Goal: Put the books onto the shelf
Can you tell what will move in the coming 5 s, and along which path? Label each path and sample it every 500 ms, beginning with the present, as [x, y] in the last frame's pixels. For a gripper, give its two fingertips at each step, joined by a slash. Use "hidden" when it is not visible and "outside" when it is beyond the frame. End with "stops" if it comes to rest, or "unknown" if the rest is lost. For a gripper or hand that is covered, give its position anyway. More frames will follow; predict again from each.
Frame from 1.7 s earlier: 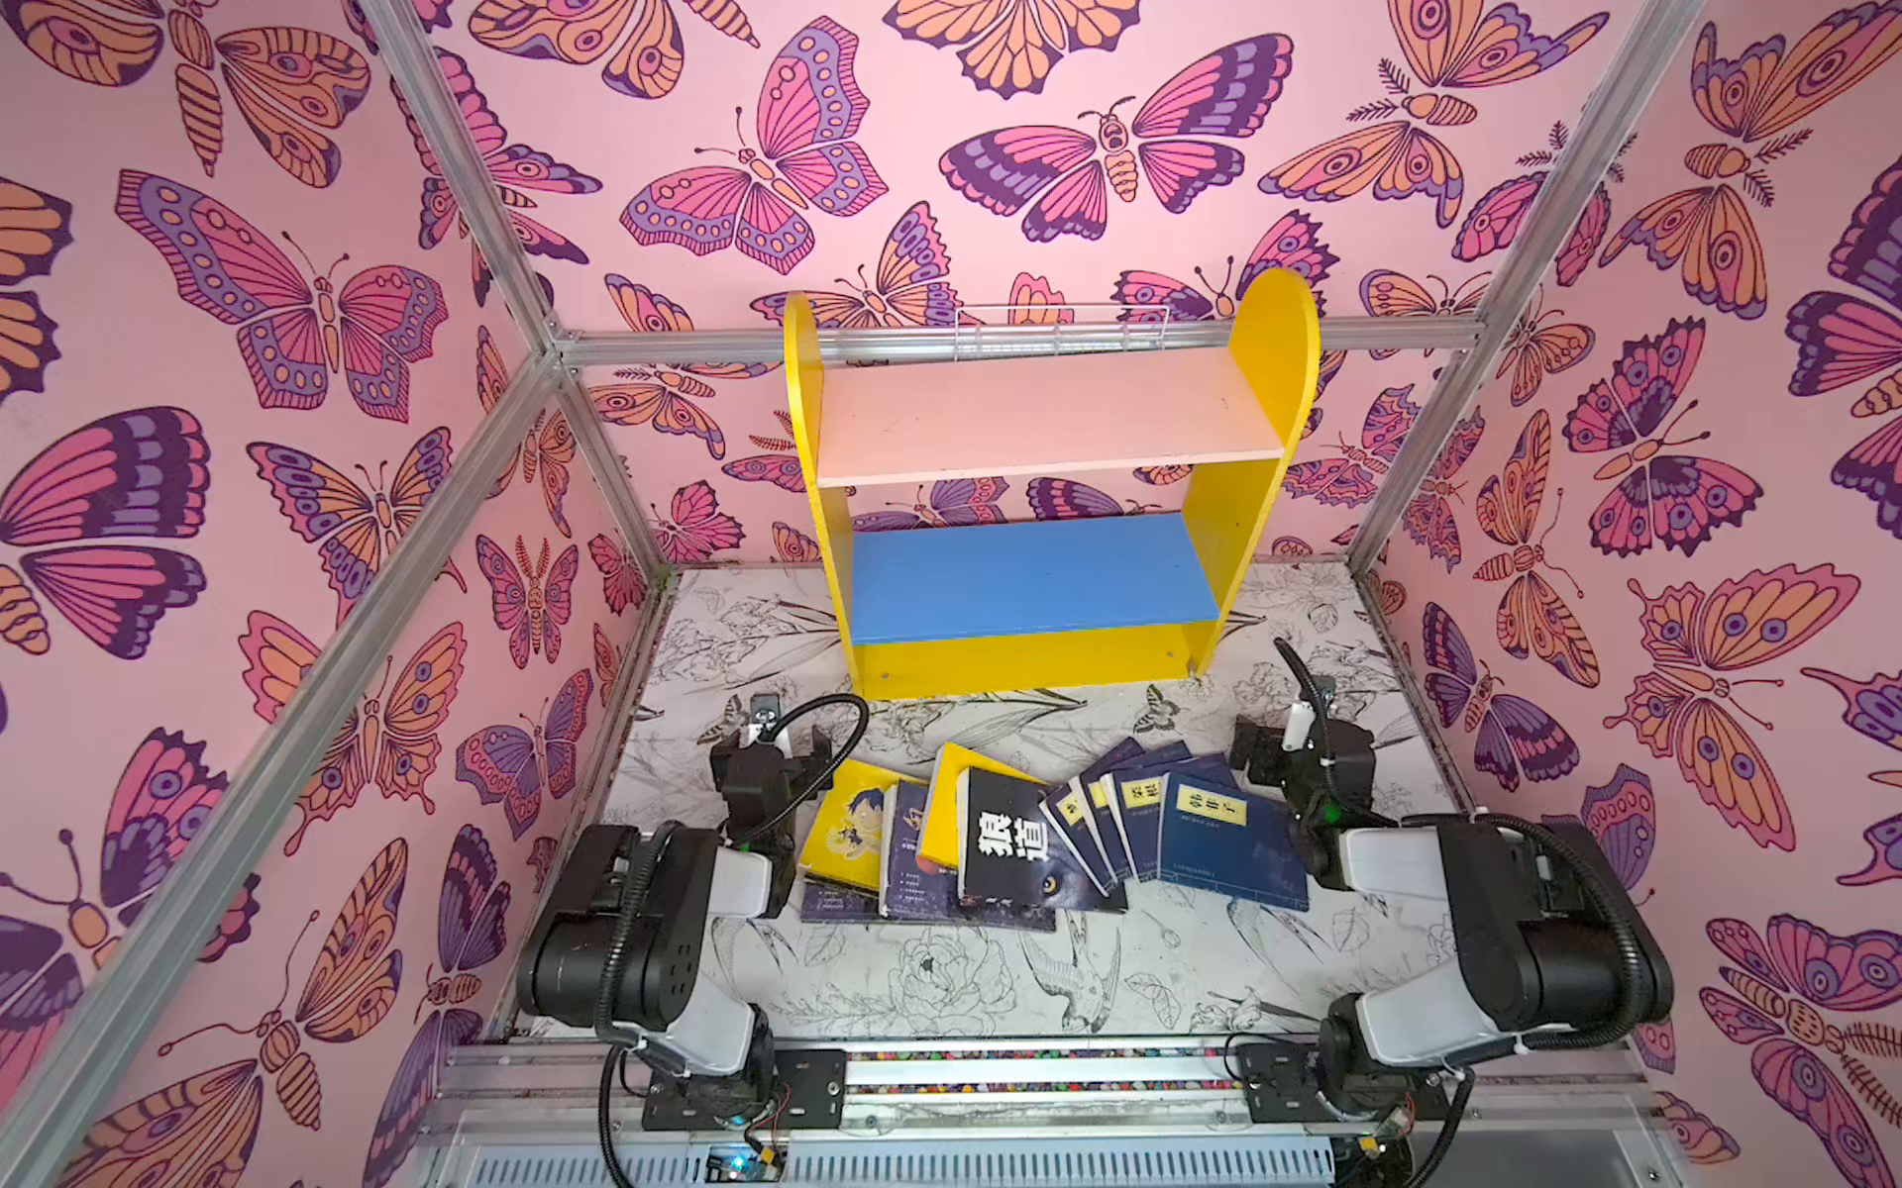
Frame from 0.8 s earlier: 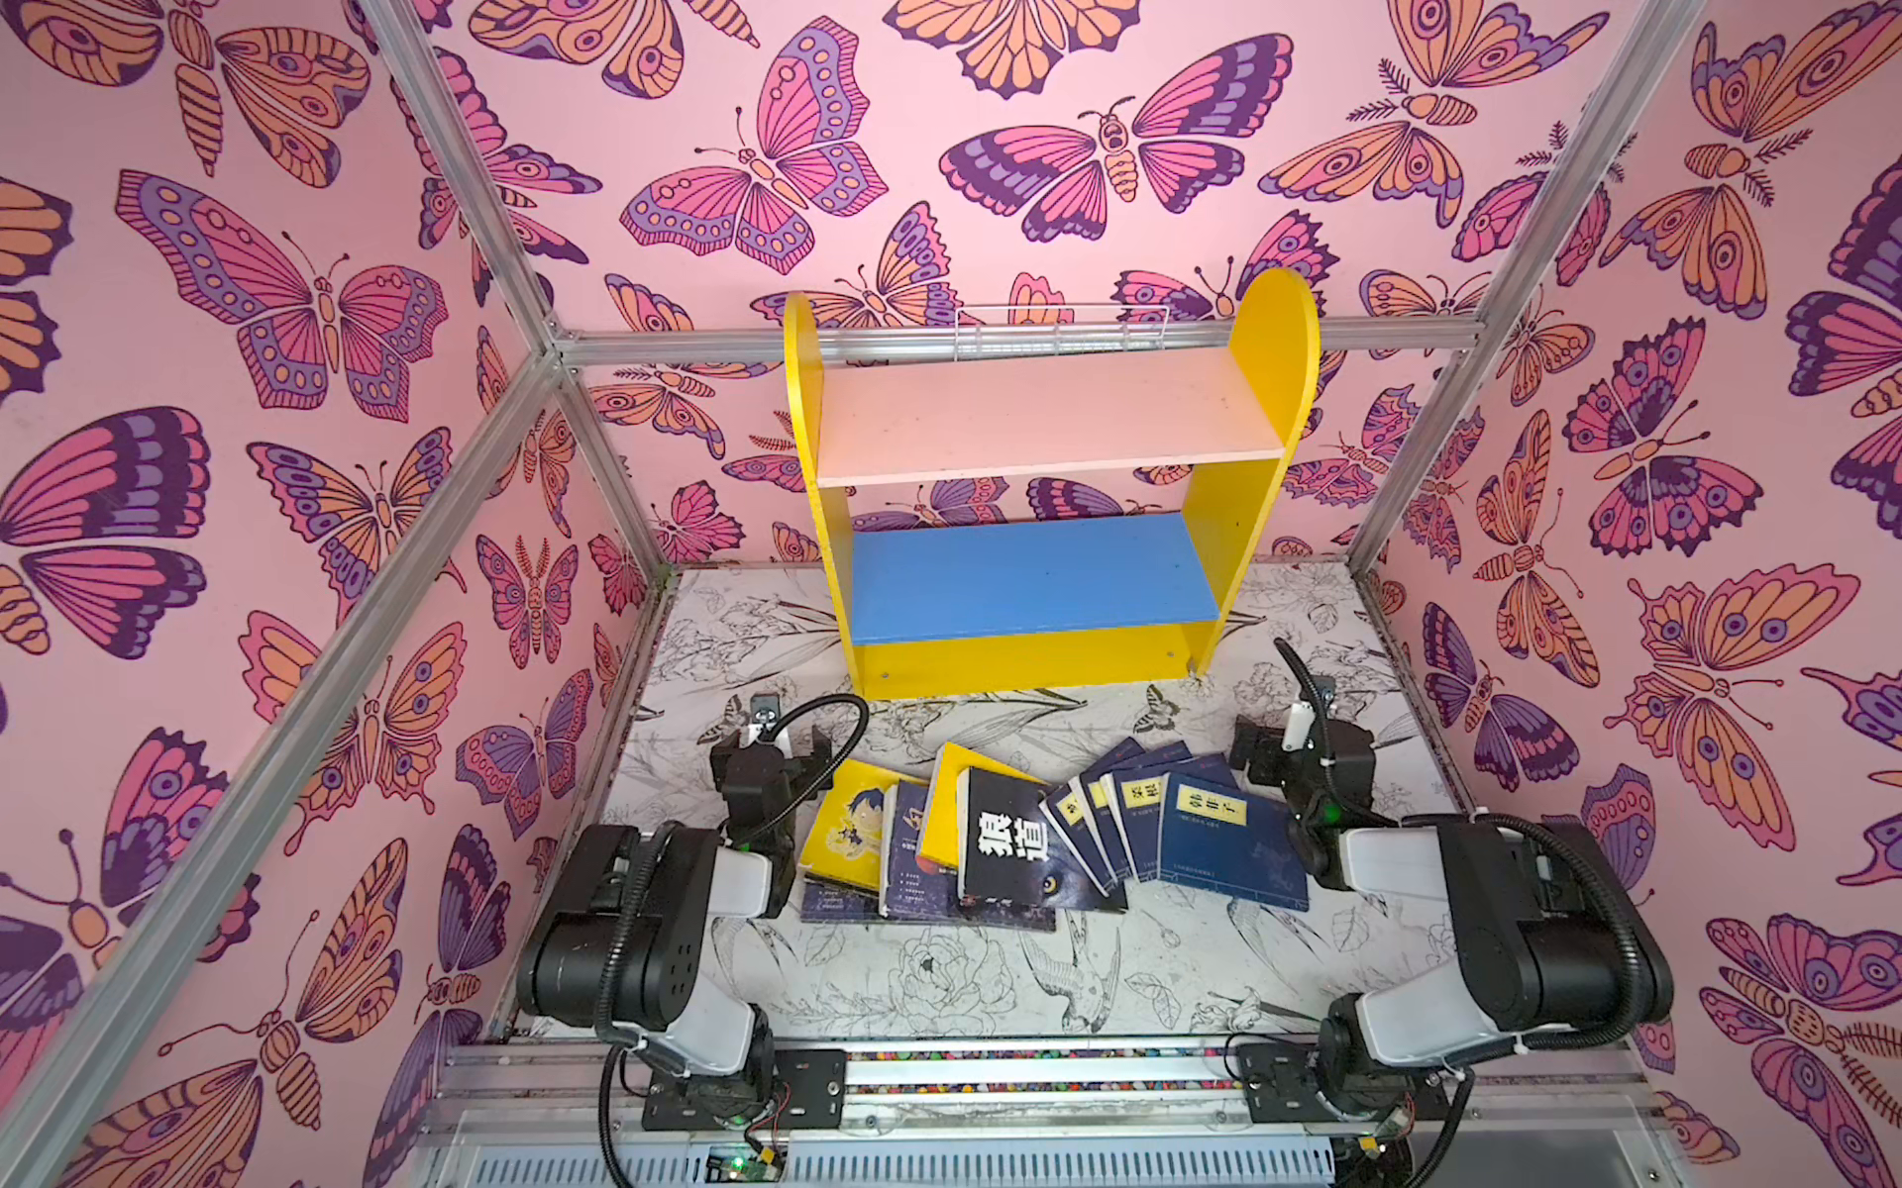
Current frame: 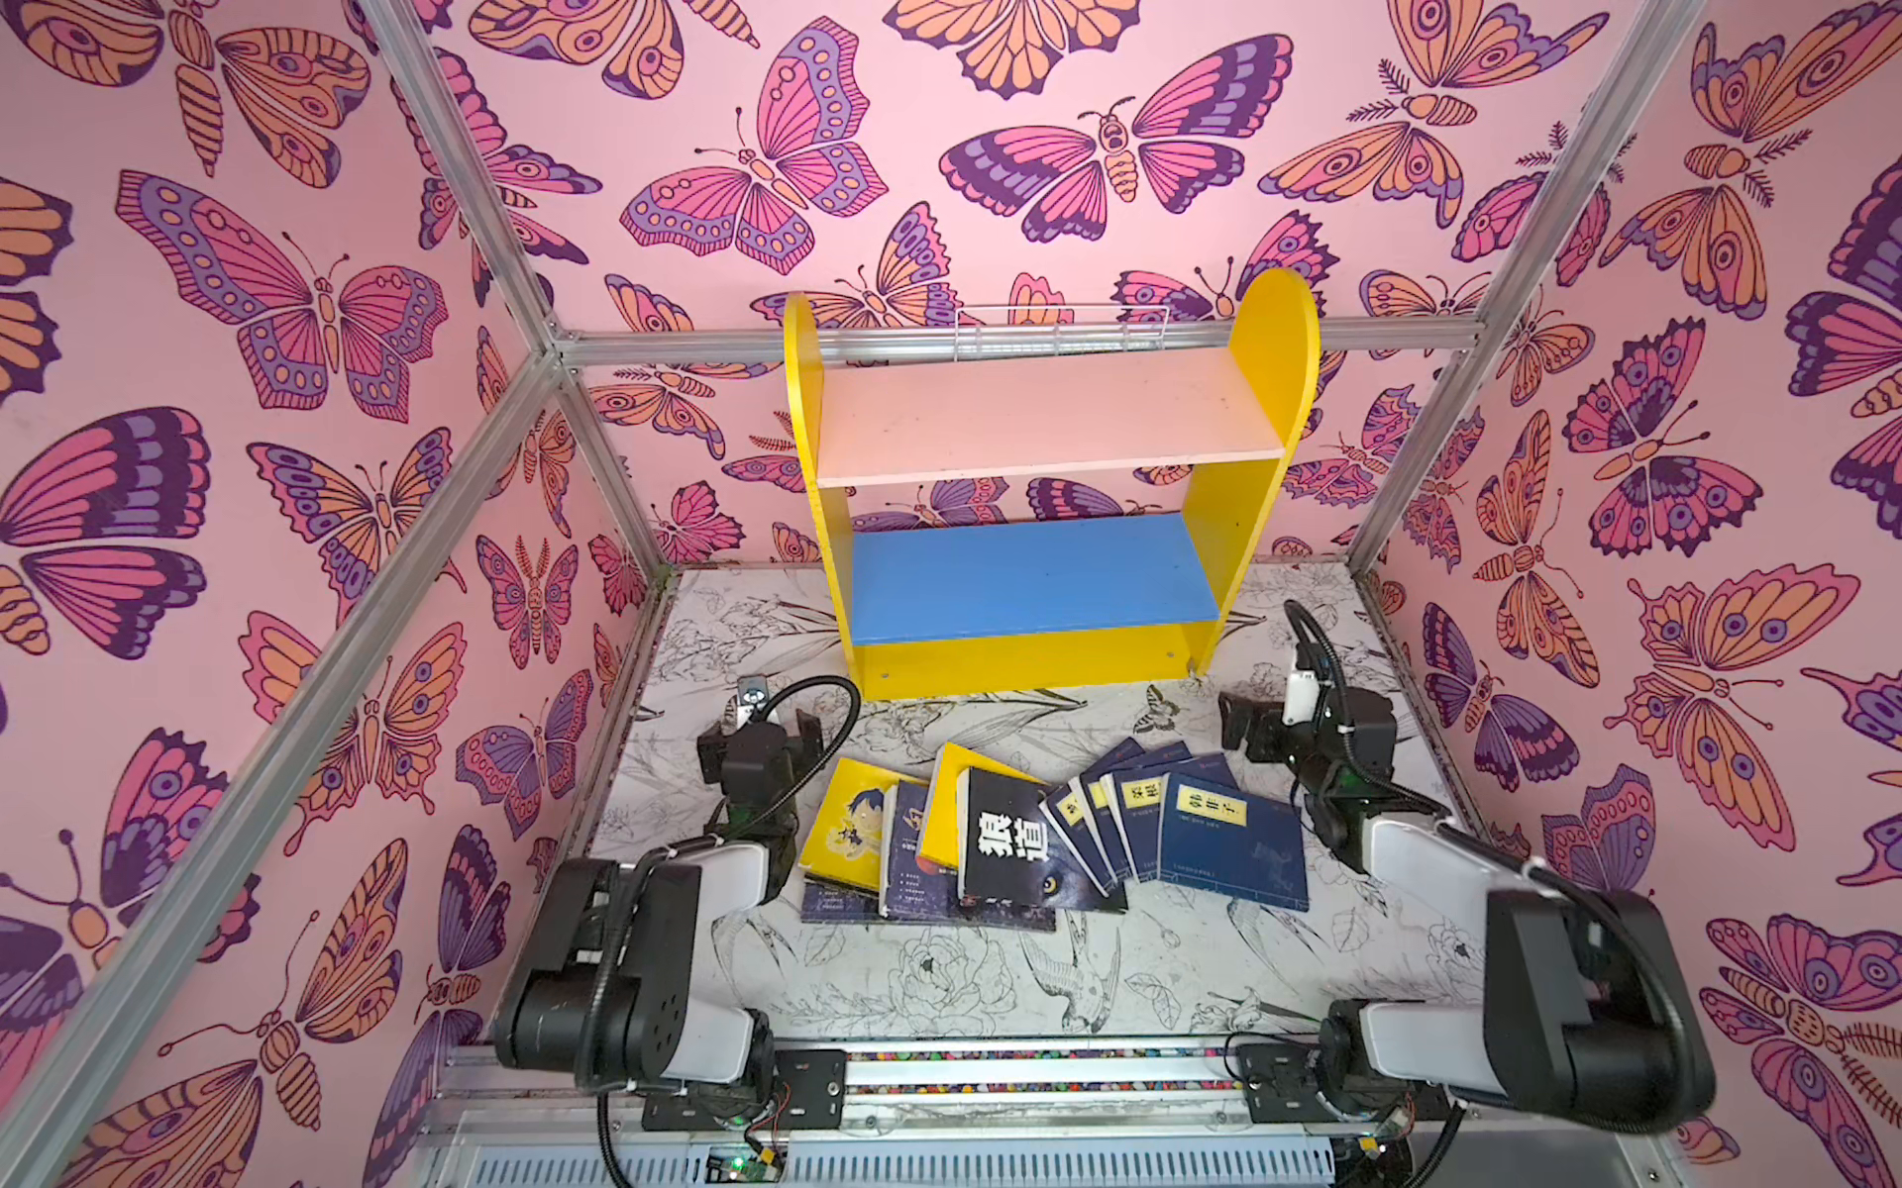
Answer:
dark blue book with yellow label: [1233, 841] [1228, 846] [1223, 851] [1210, 844] [1196, 835] [1183, 825] [1180, 809] stops
left gripper: [707, 728]/[808, 719] [896, 738]/[943, 744] [1086, 749]/[1079, 770] [1130, 758]/[1110, 781] [1138, 766]/[1116, 788] stops
right gripper: [1225, 704]/[1296, 695] [1241, 771]/[1280, 788] [1257, 839]/[1263, 881] [1251, 843]/[1251, 890] [1239, 831]/[1239, 879] [1227, 819]/[1227, 867] [1221, 810]/[1227, 846] [1222, 811]/[1227, 839] [1225, 817]/[1228, 841] [1227, 820]/[1230, 841] [1233, 808]/[1236, 826]

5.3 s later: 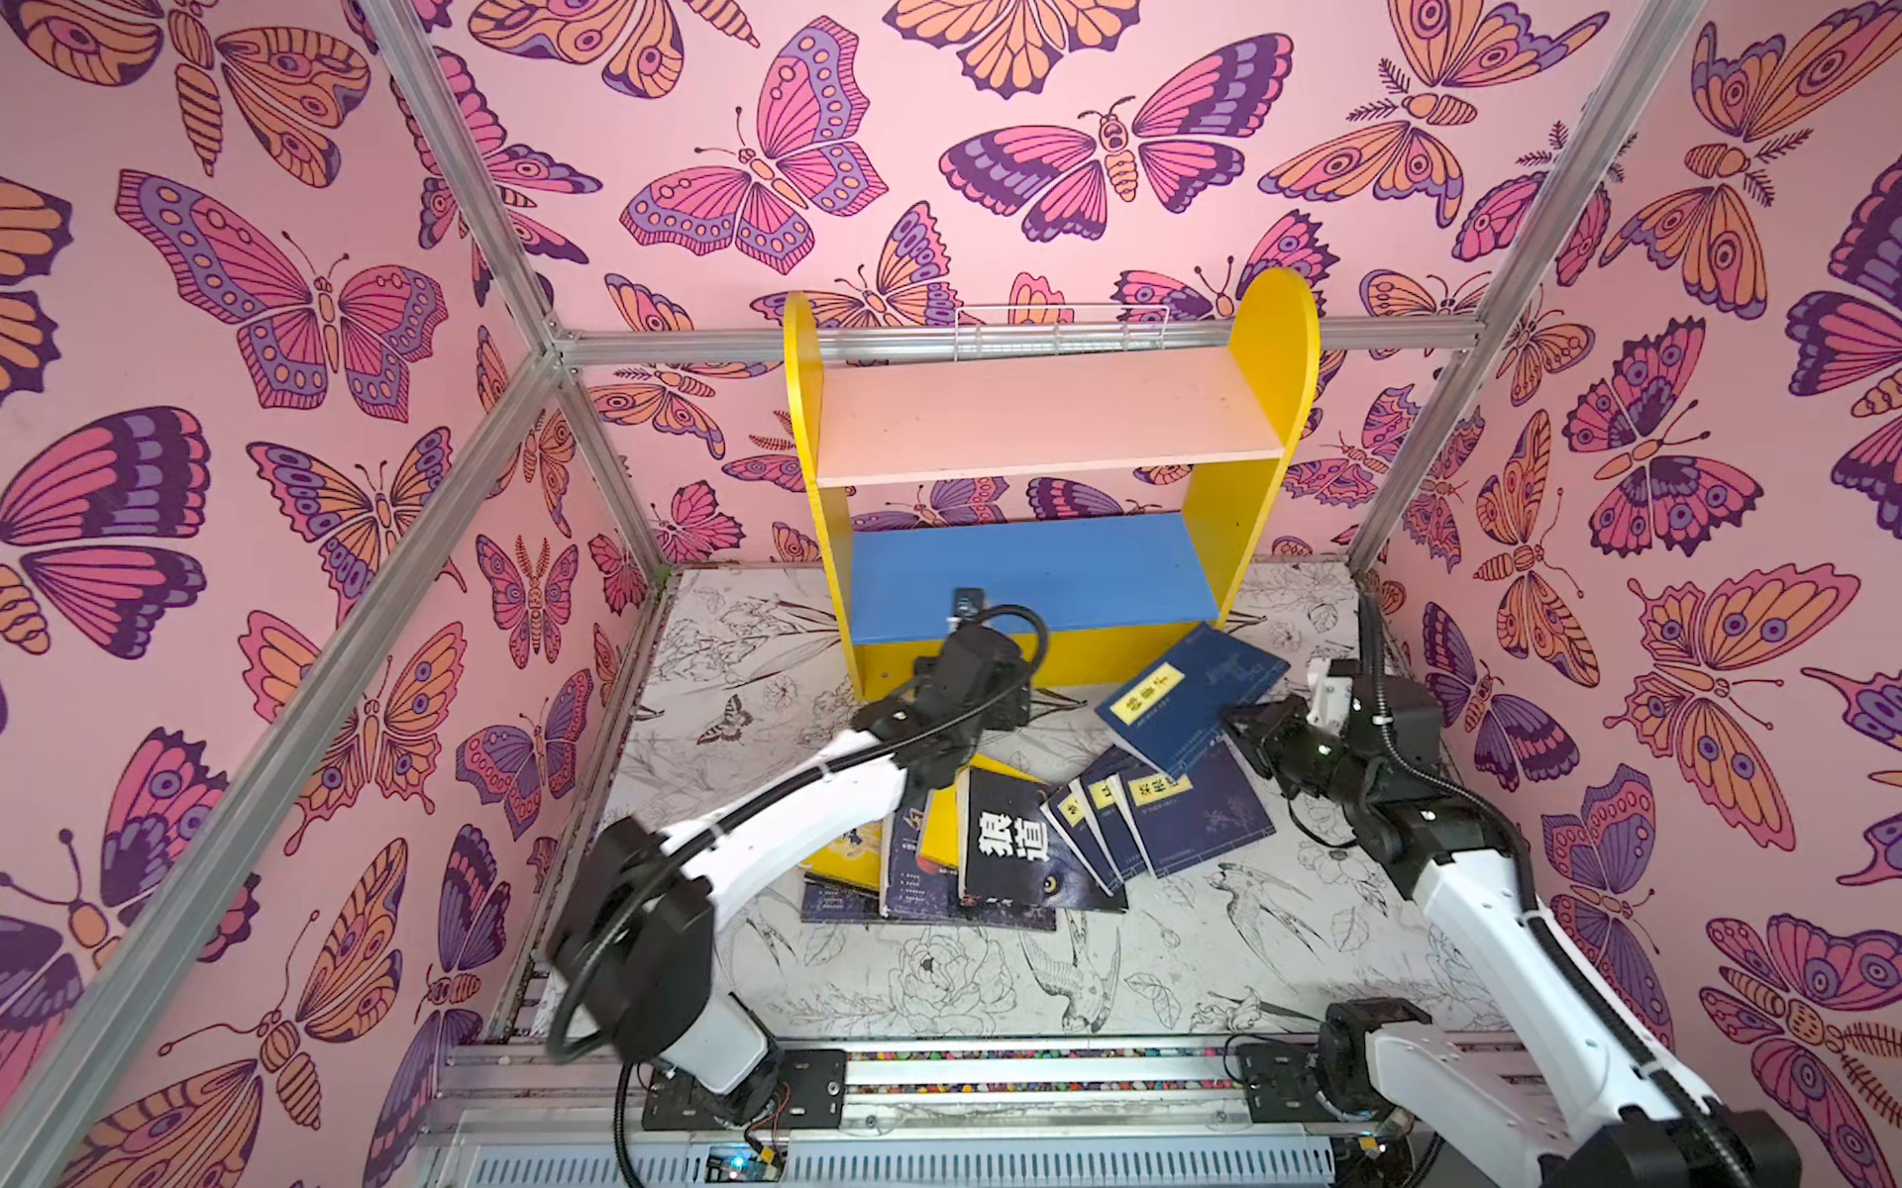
dark blue book with yellow label: [1192, 695] [1139, 584] stops
navy book with yellow label: [1195, 808] [1195, 808] [1195, 808] [1195, 808] [1195, 808] [1195, 807] [1195, 802] [1192, 793] [1193, 791] [1196, 765] [1181, 658]
left gripper: [1019, 707]/[975, 725] [934, 807]/[869, 813] [915, 802]/[850, 808] [931, 797]/[866, 801] [1020, 780]/[965, 786] [1145, 772]/[1119, 793] [1147, 783]/[1123, 806] [1147, 781]/[1123, 805] [1146, 781]/[1123, 805] [1101, 773]/[1063, 787] [1007, 763]/[937, 757]
right gripper: [1225, 713]/[1230, 728] [1164, 607]/[1170, 622] [1150, 588]/[1153, 603] [1167, 617]/[1173, 646] [1216, 733]/[1229, 773] [1241, 855]/[1249, 898] [1216, 832]/[1219, 871] [1215, 821]/[1218, 850] [1214, 814]/[1218, 838] [1219, 788]/[1225, 805] [1205, 692]/[1212, 707]

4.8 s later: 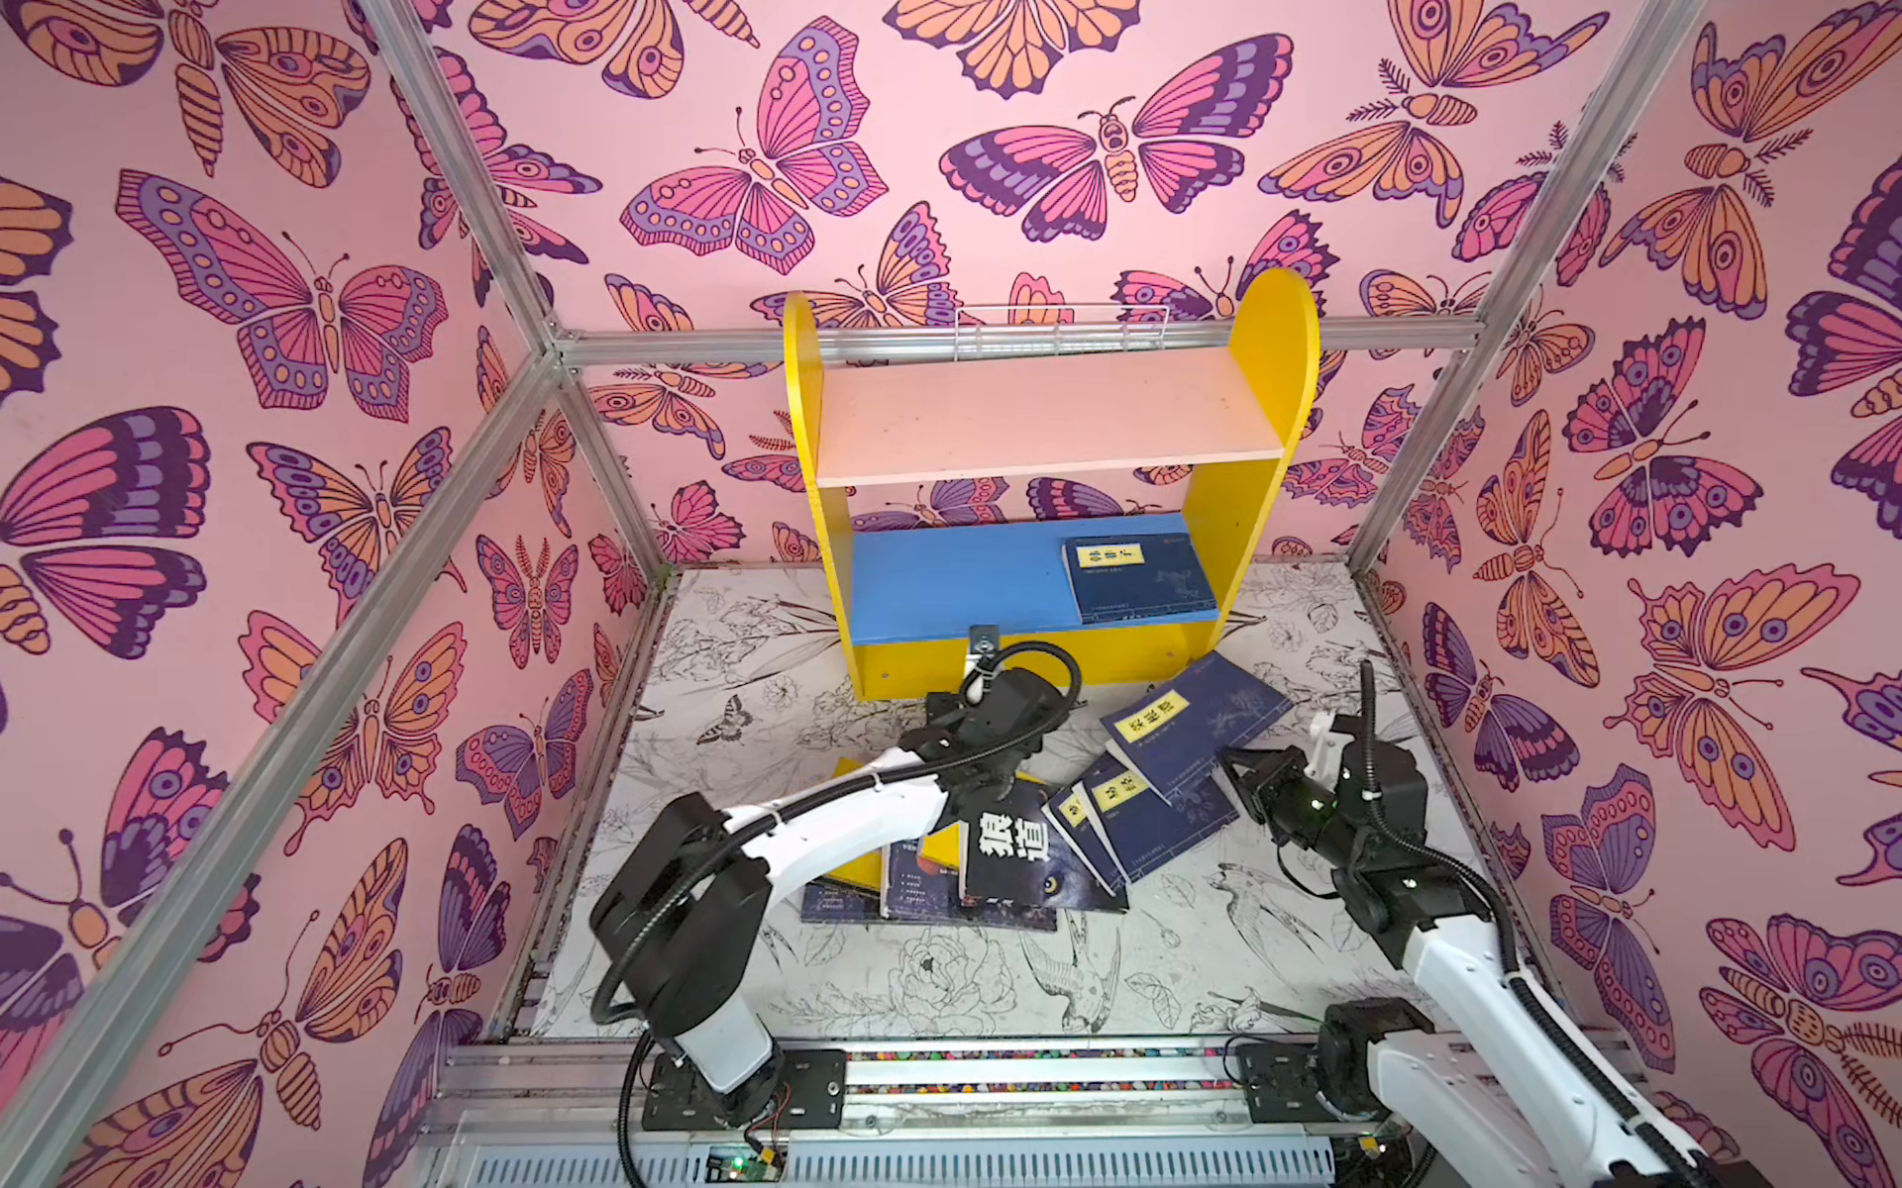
navy book with yellow label: [1198, 722] [1162, 585] [1151, 554] [1141, 545] [1133, 567] stops
left gripper: [1016, 757]/[948, 751] [996, 769]/[924, 763] [994, 771]/[924, 765] [993, 772]/[924, 766] [993, 772]/[924, 766] [1014, 722]/[950, 724] [1057, 629]/[1026, 635] [1069, 597]/[1050, 603] [1080, 588]/[1062, 596] [1047, 605]/[1022, 615] [1065, 696]/[1032, 711]
right gripper: [1221, 754]/[1227, 769] [1186, 621]/[1195, 636] [1167, 587]/[1172, 604] [1152, 576]/[1156, 592] [1141, 594]/[1148, 619] [1202, 618]/[1209, 653] [1254, 657]/[1258, 690] [1258, 687]/[1261, 719] [1261, 696]/[1264, 729] [1251, 726]/[1255, 759] [1235, 793]/[1245, 831]

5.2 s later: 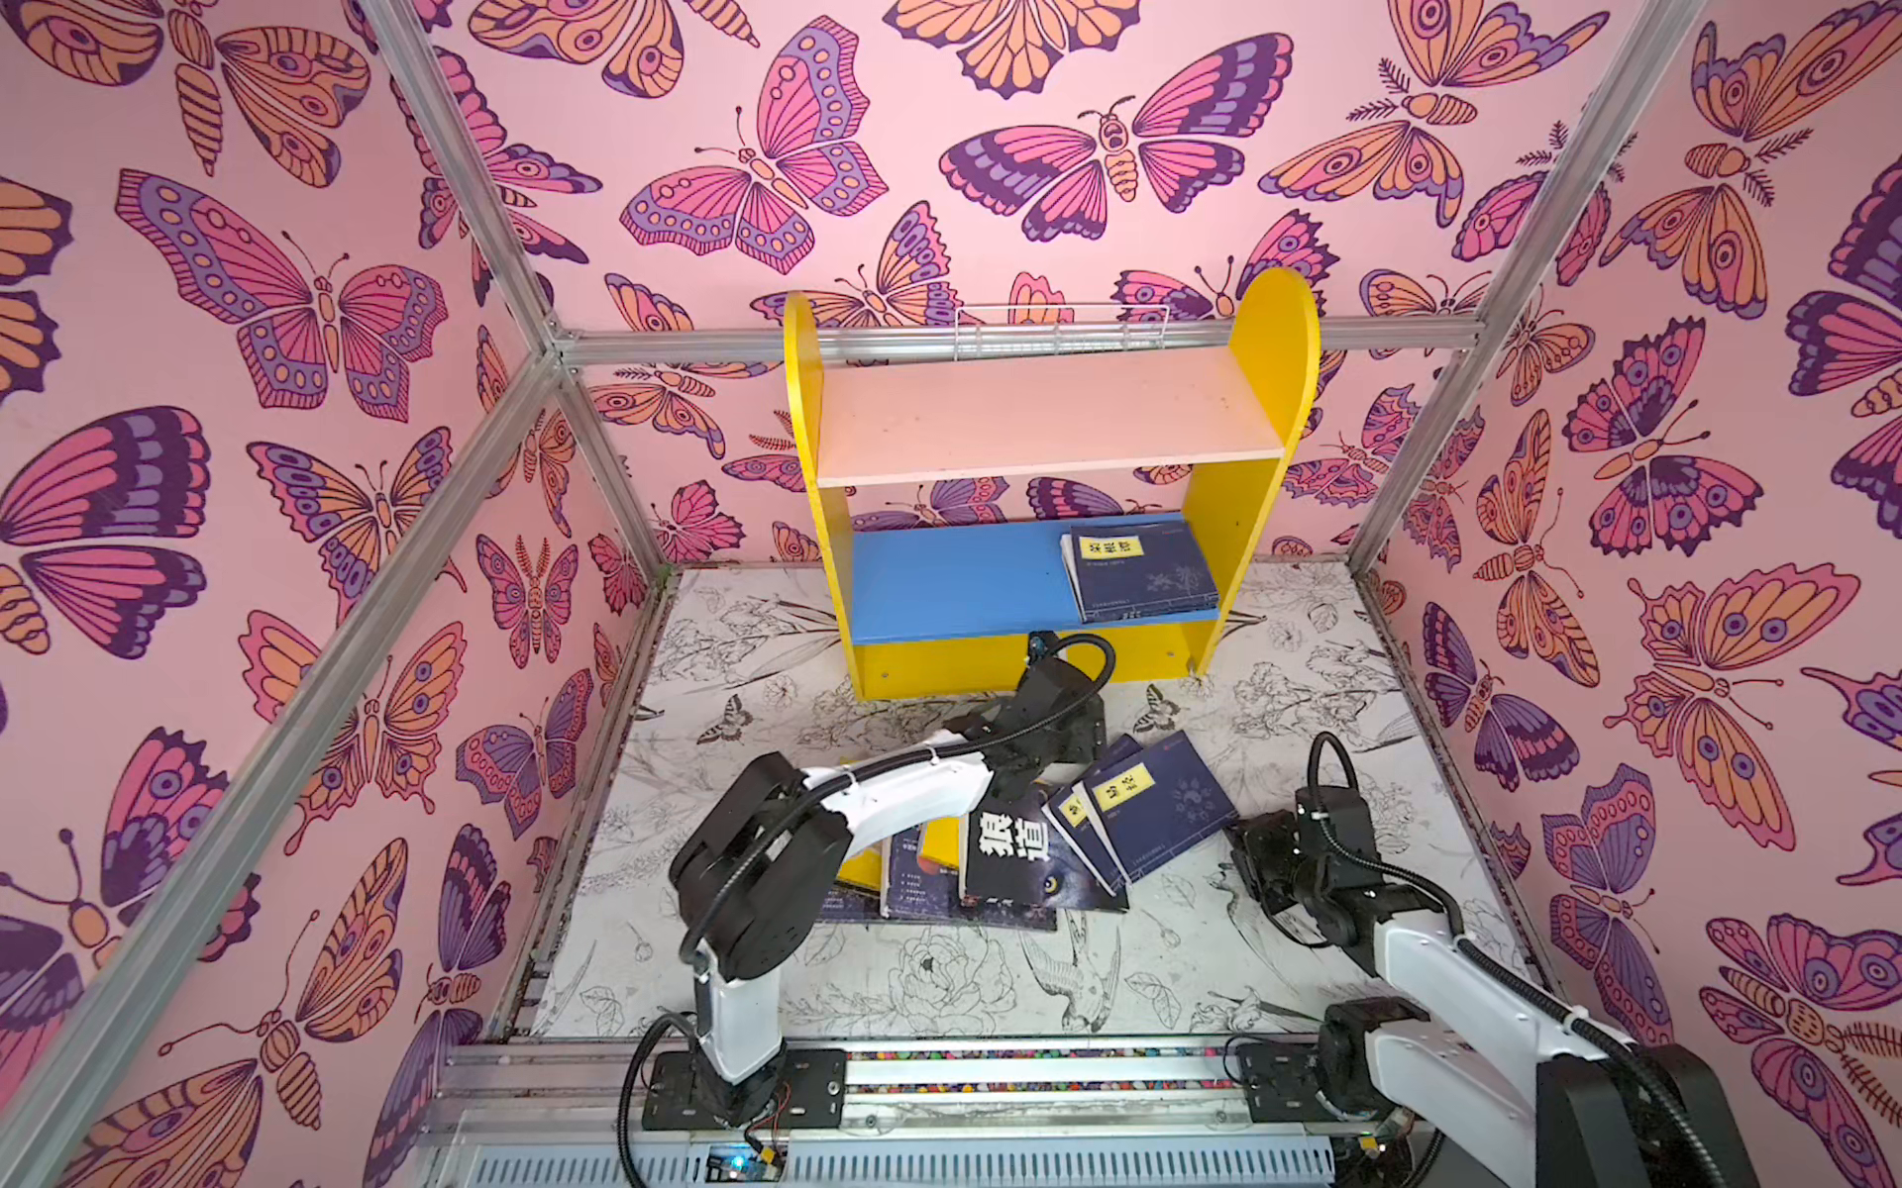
navy book with yellow label: [1156, 805] [1156, 805] [1153, 801] [1144, 791] [1137, 784] [1132, 742] [1132, 657] [1130, 584] [1128, 558] [1130, 547] [1139, 527]
left gripper: [1094, 748]/[1058, 766] [1138, 770]/[1110, 791] [1130, 780]/[1106, 801] [1125, 776]/[1099, 800] [1122, 774]/[1095, 798] [1091, 774]/[1053, 790] [1029, 777]/[967, 777] [1004, 778]/[933, 772] stops
right gripper: [1230, 826]/[1242, 867] [1225, 822]/[1233, 866] [1213, 803]/[1217, 843] [1191, 783]/[1199, 814] [1174, 774]/[1183, 796] [1169, 741]/[1178, 758] [1170, 668]/[1179, 683] [1161, 602]/[1168, 619] [1147, 584]/[1151, 602] [1143, 577]/[1146, 595] [1154, 557]/[1157, 574]

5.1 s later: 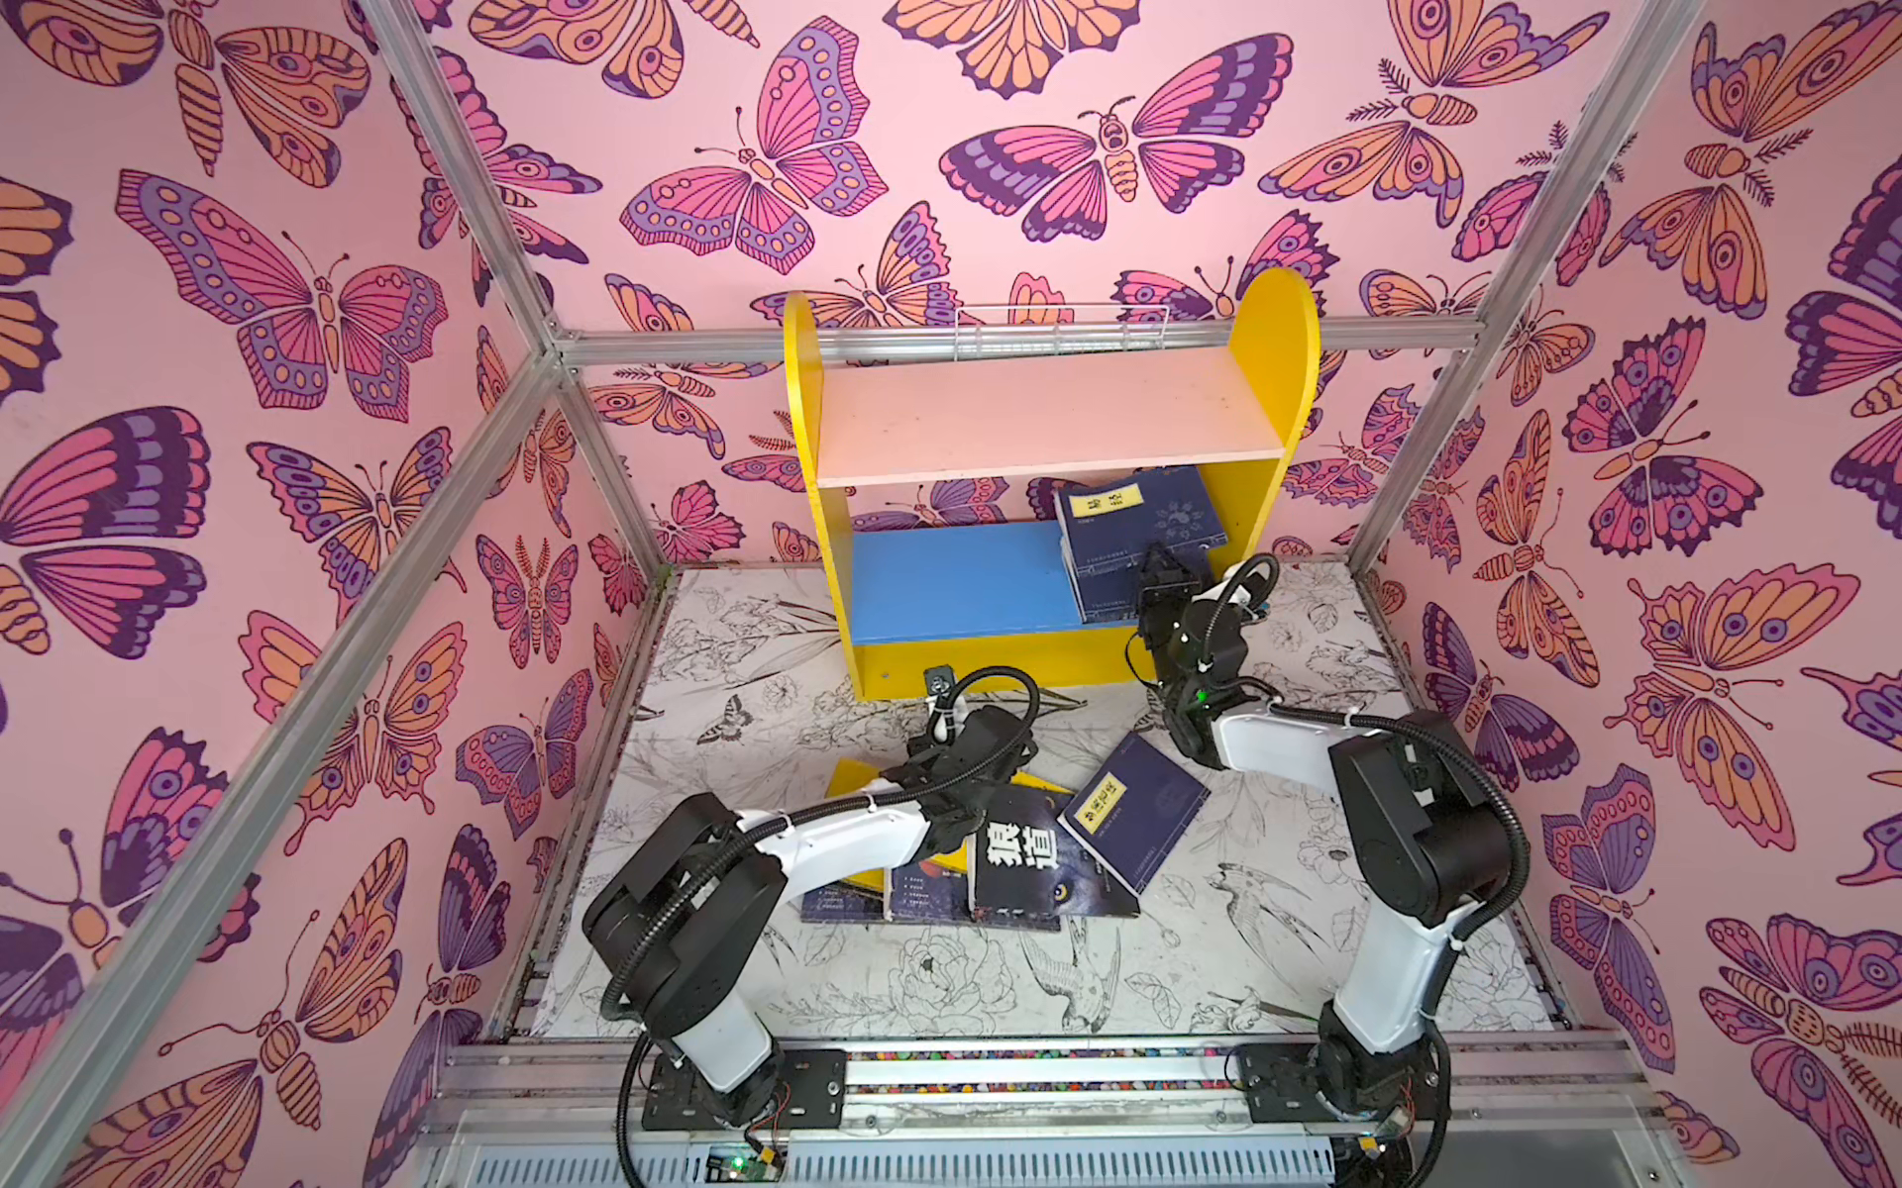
navy book with yellow label: [1141, 523] [1148, 540] [1141, 561] stops
left gripper: [990, 781]/[918, 775] [990, 781]/[918, 775] [990, 781]/[918, 775] [990, 781]/[918, 775] [990, 781]/[918, 775] [990, 781]/[918, 775] [990, 781]/[918, 775] [990, 781]/[918, 775] [989, 782]/[918, 776] [990, 782]/[919, 776] [1026, 772]/[966, 772]
right gripper: [1156, 552]/[1159, 570] [1157, 567]/[1160, 585] [1150, 576]/[1153, 594] [1159, 573]/[1159, 603] [1159, 580]/[1162, 612] [1162, 593]/[1165, 623] [1160, 616]/[1164, 638] [1153, 630]/[1159, 648] [1147, 614]/[1153, 632] [1170, 617]/[1176, 637] [1206, 670]/[1217, 698]

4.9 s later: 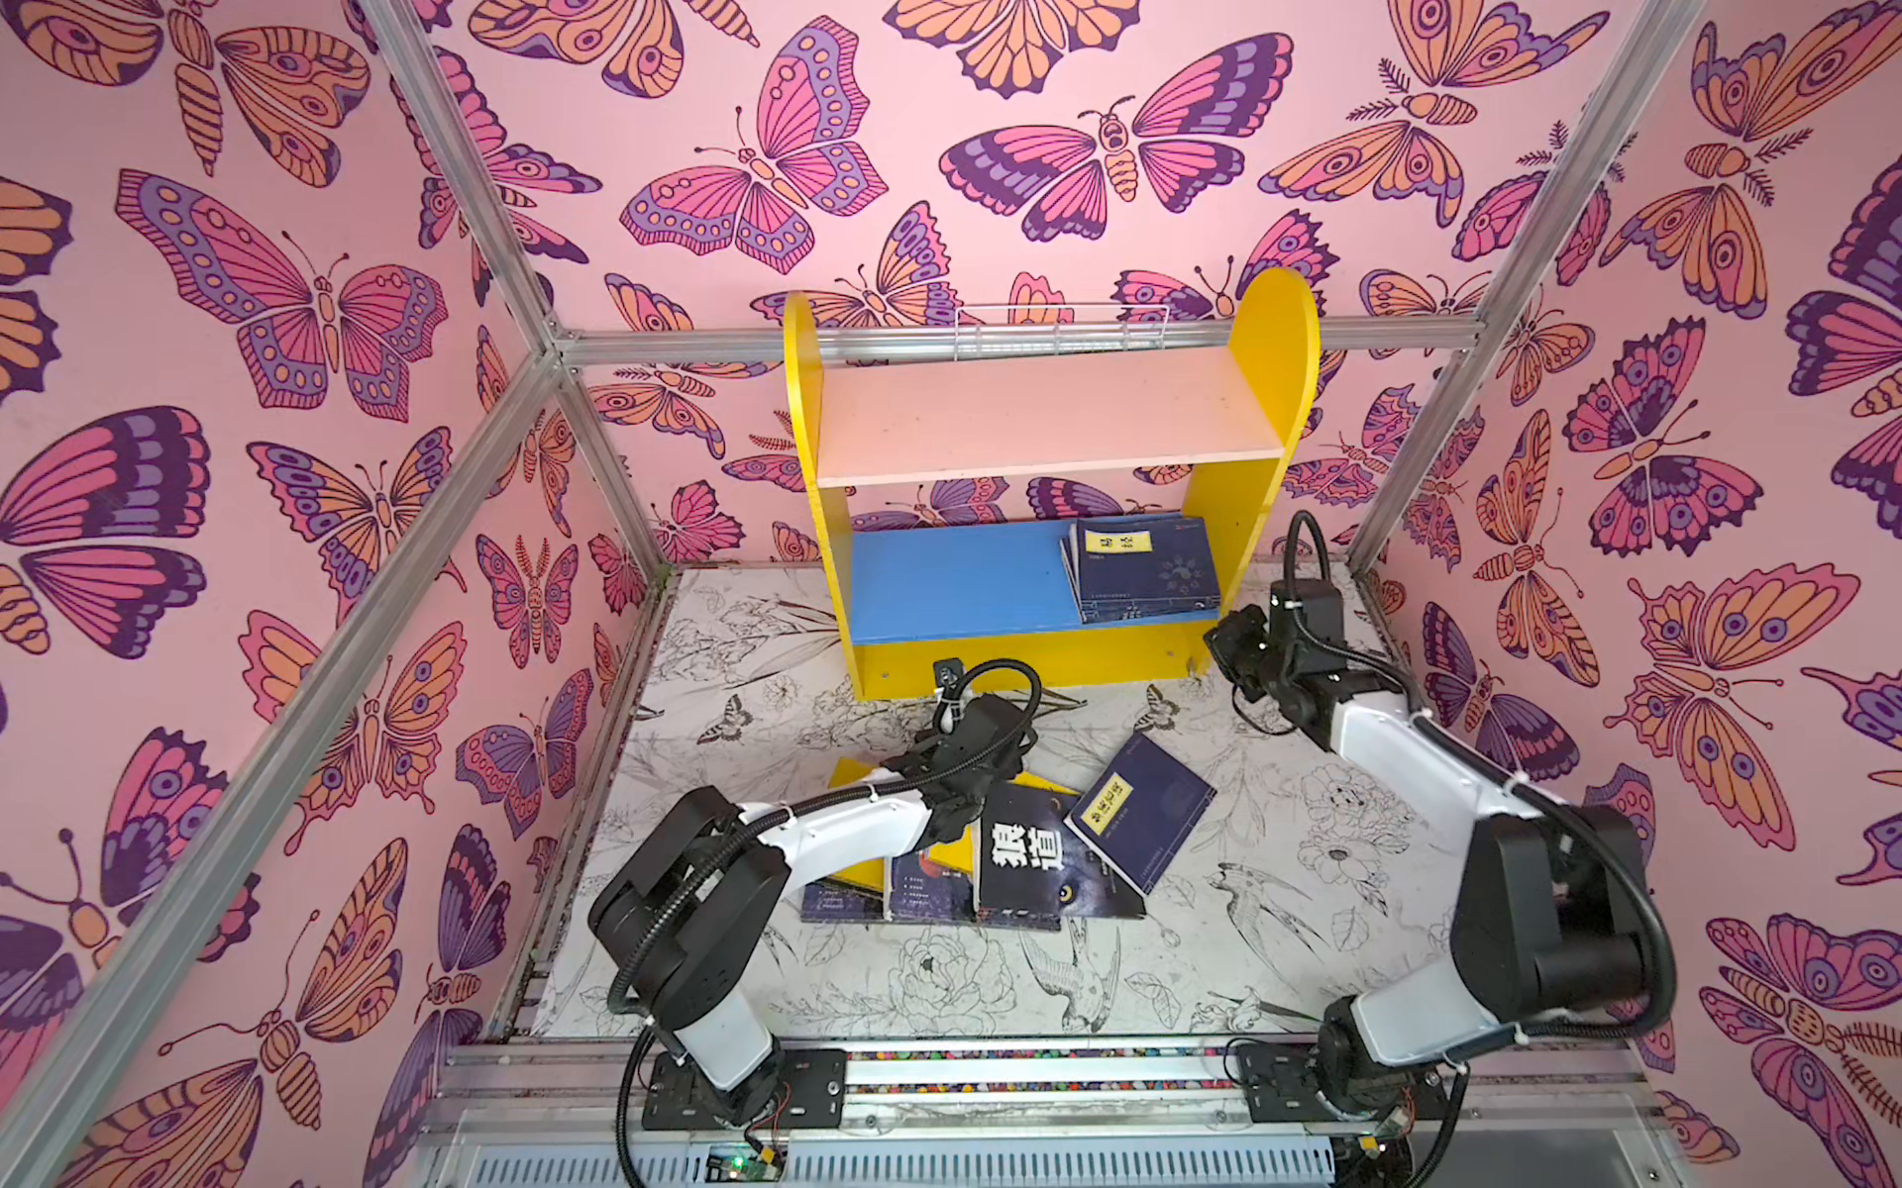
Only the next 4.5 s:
navy book with yellow label: [1141, 811] [1157, 813] [1154, 805] [1151, 800] [1130, 775] [1126, 751] [1130, 730] [1133, 707] [1140, 674] [1136, 567]
left gripper: [999, 775]/[930, 769] [1101, 762]/[1064, 780] [1135, 779]/[1105, 806] [1133, 775]/[1107, 801] [1103, 744]/[1088, 768] [1097, 724]/[1084, 746] [1102, 710]/[1088, 732] [1099, 697]/[1084, 719] [1066, 710]/[1048, 744] [1003, 734]/[983, 772]
right gripper: [1207, 633]/[1216, 656] [1204, 772]/[1221, 814] [1192, 797]/[1196, 848] [1182, 799]/[1184, 850] [1175, 784]/[1189, 825] [1168, 766]/[1185, 803] [1161, 750]/[1175, 785] [1154, 730]/[1169, 761] [1162, 690]/[1173, 710] [1158, 591]/[1166, 609]

